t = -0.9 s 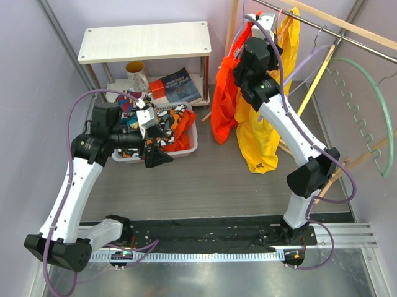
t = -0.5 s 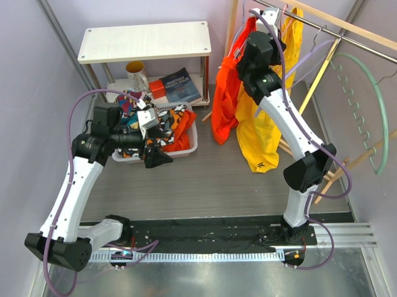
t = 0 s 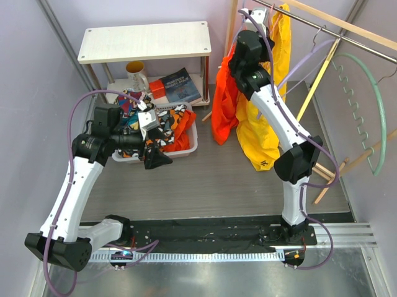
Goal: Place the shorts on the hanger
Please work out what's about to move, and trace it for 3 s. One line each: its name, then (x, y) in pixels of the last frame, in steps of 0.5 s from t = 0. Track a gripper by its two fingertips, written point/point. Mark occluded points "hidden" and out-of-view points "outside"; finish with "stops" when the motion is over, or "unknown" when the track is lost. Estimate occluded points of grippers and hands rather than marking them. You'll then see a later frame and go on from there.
yellow shorts: (263, 99) (259, 95) (258, 93) (254, 95) stops
pink hanger: (271, 39) (264, 33) (261, 31) (257, 34) (255, 37) stops
robot's left gripper: (167, 138)/(173, 160) (166, 140)/(172, 162) (166, 141)/(172, 163) (166, 142)/(172, 163) (166, 142)/(172, 163) (165, 143)/(172, 162) (148, 109)/(163, 122)
robot's right gripper: (273, 42)/(273, 42) (266, 37)/(266, 37) (262, 33)/(262, 33) (253, 28)/(257, 28) (251, 21)/(265, 23) (222, 38)/(248, 38) (221, 71)/(253, 58)

